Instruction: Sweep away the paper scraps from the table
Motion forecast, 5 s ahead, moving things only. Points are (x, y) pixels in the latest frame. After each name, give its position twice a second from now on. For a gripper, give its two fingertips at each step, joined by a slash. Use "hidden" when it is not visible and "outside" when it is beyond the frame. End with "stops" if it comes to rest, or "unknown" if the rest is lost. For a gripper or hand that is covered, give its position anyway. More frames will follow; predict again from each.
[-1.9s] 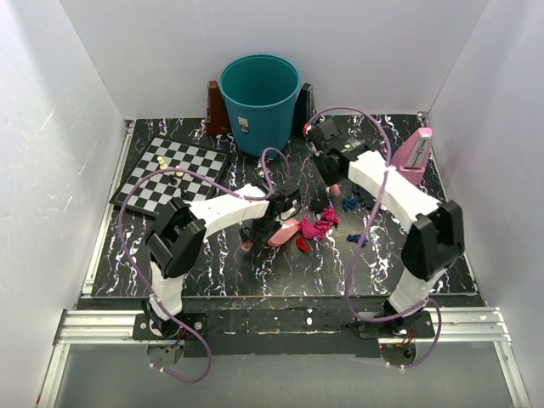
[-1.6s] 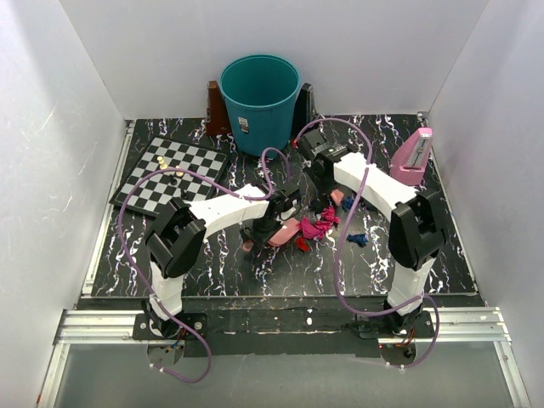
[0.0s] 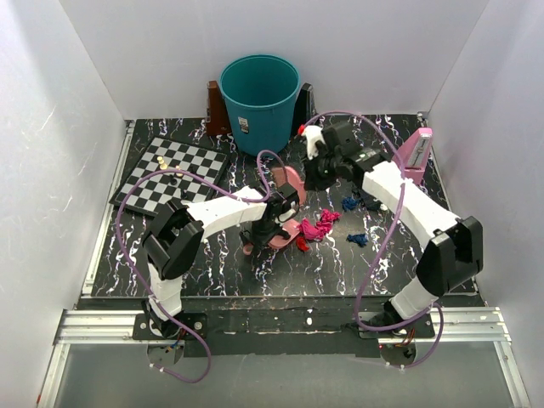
pink dustpan: (278, 234) (270, 237) (269, 251) (274, 258) (281, 256) (282, 254) (284, 252) (285, 251) (295, 229) (312, 188) (310, 139)
pink hand brush: (292, 181) (335, 181) (347, 192) (345, 197) (332, 201) (309, 200) (321, 210) (306, 214) (342, 192) (367, 193) (366, 204)
magenta paper scrap: (319, 224) (319, 224) (319, 224) (319, 224) (314, 230) (298, 245) (300, 243) (295, 246) (308, 225) (326, 181) (318, 128)
red paper scrap: (302, 244) (302, 244) (302, 244) (302, 244) (298, 247) (286, 255) (288, 253) (286, 253) (294, 233) (312, 192) (309, 142)
robot's left gripper: (247, 248)/(252, 252) (238, 250)/(243, 255) (235, 264)/(240, 269) (236, 274)/(242, 279) (245, 267)/(249, 272) (245, 266)/(250, 271) (249, 264)/(254, 269) (252, 263)/(256, 268) (260, 249)/(265, 254) (279, 207)/(285, 212) (288, 170)/(295, 172)
robot's right gripper: (306, 186)/(307, 186) (342, 185)/(343, 184) (349, 188)/(350, 188) (349, 192)/(350, 191) (332, 208)/(333, 207) (323, 196)/(324, 195) (328, 222)/(329, 221) (316, 216)/(317, 216) (366, 193)/(367, 192) (375, 206)/(377, 206) (374, 218)/(375, 218)

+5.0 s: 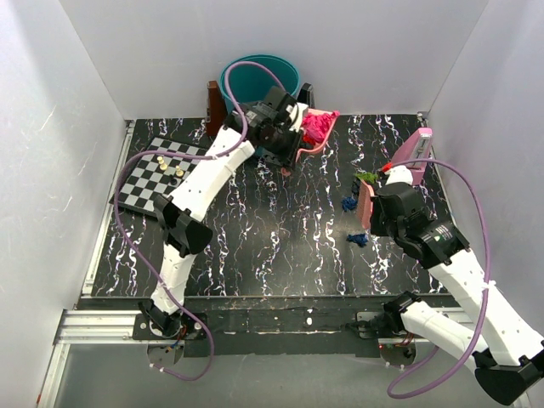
pink dustpan: (309, 136) (299, 114) (291, 83) (277, 60) (278, 73) (287, 93) (296, 117) (284, 200) (290, 218) (292, 222) (297, 229)
pink hand brush: (366, 205) (363, 204) (360, 203) (359, 203) (359, 202) (366, 192) (373, 182) (362, 177) (320, 184) (305, 198) hidden
magenta paper scrap: (318, 125) (302, 102) (286, 74) (264, 53) hidden hidden hidden hidden hidden hidden hidden
red paper scrap: (309, 139) (297, 119) (287, 90) (273, 66) hidden hidden hidden hidden hidden hidden hidden
robot's left gripper: (288, 169)/(294, 171) (283, 155)/(290, 156) (281, 124)/(287, 123) (281, 104)/(283, 100) (283, 104)/(283, 99) (280, 99)/(282, 95) (282, 160)/(287, 161) (252, 242)/(258, 245) (257, 247)/(262, 252) (257, 237)/(263, 242) (259, 241)/(265, 246)
robot's right gripper: (374, 218)/(375, 218) (371, 217)/(372, 217) (368, 215)/(369, 215) (367, 215)/(369, 215) (364, 215)/(366, 215) (366, 213)/(367, 213) (382, 202)/(384, 202) (371, 199)/(373, 199) (327, 191)/(328, 192) (323, 218)/(324, 218) (341, 211)/(342, 211)

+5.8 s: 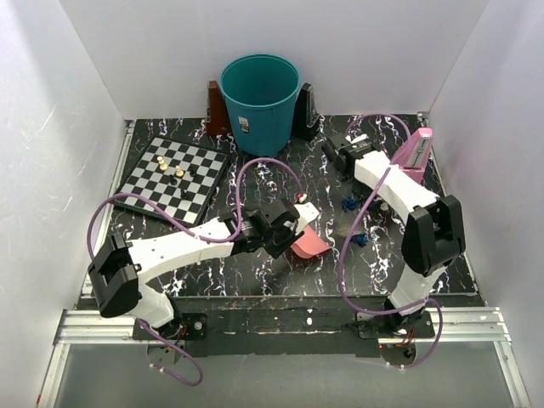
pink dustpan: (304, 241) (301, 237) (296, 232) (282, 224) (274, 218) (273, 217) (274, 217) (276, 219) (286, 231) (296, 242) (300, 242)
pink hand brush: hidden hidden (366, 179) (353, 175) (363, 176) (371, 194) (353, 206) (341, 205) (346, 207) (345, 209) (321, 199)
blue paper scrap: (349, 204) (334, 206) (324, 207) (323, 207) (321, 210) (320, 213) (320, 214) (320, 214) (320, 215) (319, 217) (311, 235)
blue paper scrap: (358, 240) (358, 240) (358, 240) (358, 240) (358, 240) (353, 237) (339, 231) (327, 224) (327, 224) (326, 224) (316, 238)
black paper scrap: (366, 195) (348, 192) (336, 190) (333, 188) (326, 192) (320, 196) (320, 196) (320, 196) (320, 196) (318, 199) hidden
green paper scrap: hidden hidden (364, 177) hidden (326, 180) (326, 180) (326, 179) (326, 178) hidden hidden hidden
white paper scrap: (383, 207) (360, 206) (343, 205) (343, 205) (343, 205) (343, 205) (343, 205) (343, 205) (342, 206) (337, 208) (305, 233)
robot's left gripper: (280, 242)/(284, 247) (277, 235)/(281, 241) (270, 234)/(275, 239) (260, 229)/(265, 234) (254, 226)/(259, 231) (254, 226)/(259, 231) (254, 225)/(259, 230) (254, 226)/(259, 231) (263, 239)/(267, 244) (268, 245)/(272, 251) (269, 247)/(273, 253)
robot's right gripper: (385, 192)/(387, 191) (366, 199)/(367, 199) (372, 170)/(373, 169) (369, 163)/(370, 163) (350, 160)/(351, 159) (370, 207)/(371, 207) (365, 234)/(366, 234) (344, 191)/(346, 191) (367, 193)/(368, 193) (343, 203)/(344, 203) (317, 209)/(318, 209)

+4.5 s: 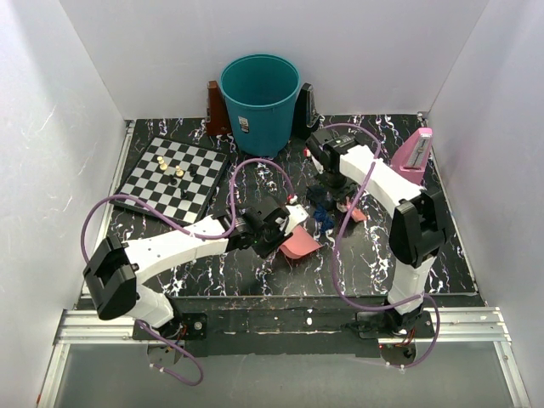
pink dustpan: (295, 241) (300, 242) (300, 242) (300, 242) (300, 243) (308, 227) (319, 179) (314, 124) (297, 75) (277, 66) (272, 57)
pink hand brush: (350, 208) (322, 200) (338, 188) (343, 192) (333, 202) (352, 186) (371, 173) (368, 175) (362, 176) (360, 176) (357, 177)
blue paper scrap: (320, 215) (312, 234) (309, 241) (309, 241) (310, 242) (321, 224) (332, 174) (318, 122) (286, 82) hidden hidden
blue paper scrap: (326, 224) (317, 236) (311, 243) (311, 243) (312, 244) (323, 226) (335, 176) (325, 122) (301, 76) hidden hidden
black paper scrap: (320, 196) hidden (314, 191) (309, 192) hidden hidden (279, 213) stops
green paper scrap: hidden hidden (326, 179) hidden (303, 201) hidden (301, 203) stops
white paper scrap: (342, 207) (307, 231) (298, 241) (298, 241) (300, 240) (309, 222) (318, 174) (311, 122) (293, 77) hidden hidden
robot's left gripper: (268, 245)/(272, 250) (269, 247)/(273, 253) (269, 247)/(273, 253) (269, 247)/(273, 253) (269, 249)/(273, 254) (271, 242)/(276, 248) (288, 192)/(294, 197) (280, 144)/(287, 147) (275, 100)/(281, 101) (259, 110)/(260, 105) (259, 94)/(258, 89)
robot's right gripper: (345, 202)/(346, 202) (316, 212)/(317, 211) (346, 183)/(347, 183) (346, 179)/(347, 179) (330, 212)/(330, 211) (362, 185)/(363, 185) (382, 183)/(383, 183) (376, 184)/(378, 184) (371, 186)/(372, 186) stops

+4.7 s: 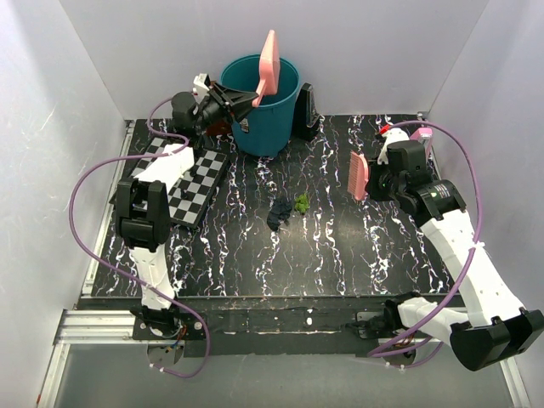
pink dustpan: (269, 66) (264, 68) (244, 97) (223, 139) (226, 159) (242, 184) (258, 208) (269, 235) (280, 243) (286, 244) (287, 245)
pink hand brush: (360, 176) (340, 183) (294, 197) (265, 204) (278, 202) (321, 194) (364, 185) (361, 191) (338, 197) (292, 204) (346, 206)
black paper scrap: (279, 213) (279, 213) (279, 213) (279, 213) (285, 214) (302, 216) (319, 218) (320, 218) (320, 218) (310, 237) (309, 240)
green paper scrap: (301, 203) (301, 203) (301, 203) (301, 203) (305, 203) (316, 201) (327, 200) (328, 200) (324, 201) (287, 242) (286, 246)
robot's left gripper: (259, 101)/(258, 96) (259, 97)/(258, 93) (228, 124)/(232, 124) (204, 181)/(210, 181) (205, 186)/(210, 186) (212, 194)/(217, 194) (234, 223)/(240, 225) (240, 247)/(245, 251) (249, 252)/(254, 257) (255, 251)/(259, 256) (256, 252)/(261, 257)
robot's right gripper: (369, 186)/(370, 186) (359, 190)/(361, 190) (314, 197)/(315, 197) (270, 199)/(271, 199) (281, 201)/(282, 201) (321, 201)/(322, 201) (367, 180)/(369, 180) (356, 187)/(357, 186) (336, 192)/(337, 191) (300, 207)/(301, 206) (351, 204)/(353, 203)

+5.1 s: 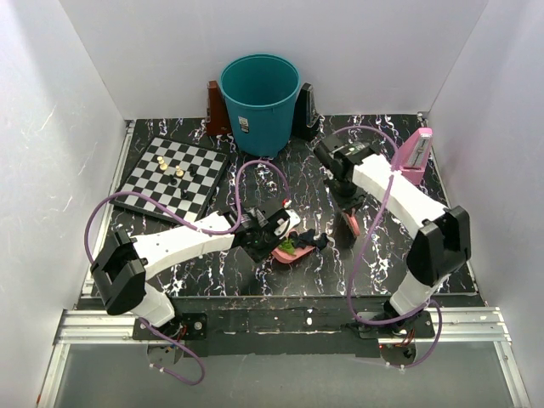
pink dustpan: (287, 245) (291, 238) (296, 231) (301, 199) (300, 124) (281, 72) (258, 70) (261, 73) (266, 123) (261, 173) (255, 187)
pink hand brush: (350, 218) (354, 205) (358, 191) (364, 197) (367, 197) (369, 198) (368, 198) (366, 198) (358, 196) (351, 202) (345, 212)
black paper scrap: (309, 240) (308, 233) (308, 227) (311, 197) (309, 118) (295, 63) hidden hidden hidden hidden hidden
green paper scrap: (286, 246) (286, 239) (286, 232) (289, 204) (286, 129) (273, 82) hidden hidden hidden hidden hidden
robot's left gripper: (257, 252)/(261, 258) (257, 253)/(262, 259) (260, 247)/(265, 252) (268, 220)/(274, 225) (272, 151)/(279, 154) (261, 101)/(266, 99) (259, 106)/(258, 101) (258, 93)/(256, 88) (266, 130)/(270, 129) (236, 222)/(242, 222) (238, 218)/(244, 218)
robot's right gripper: (351, 213)/(352, 212) (314, 216)/(315, 216) (361, 193)/(362, 193) (368, 200)/(369, 200) (373, 200)/(374, 200) (374, 203)/(376, 203) (373, 203)/(375, 203) (373, 203)/(374, 203) (361, 201)/(362, 201) (360, 213)/(361, 213) (348, 219)/(349, 219)

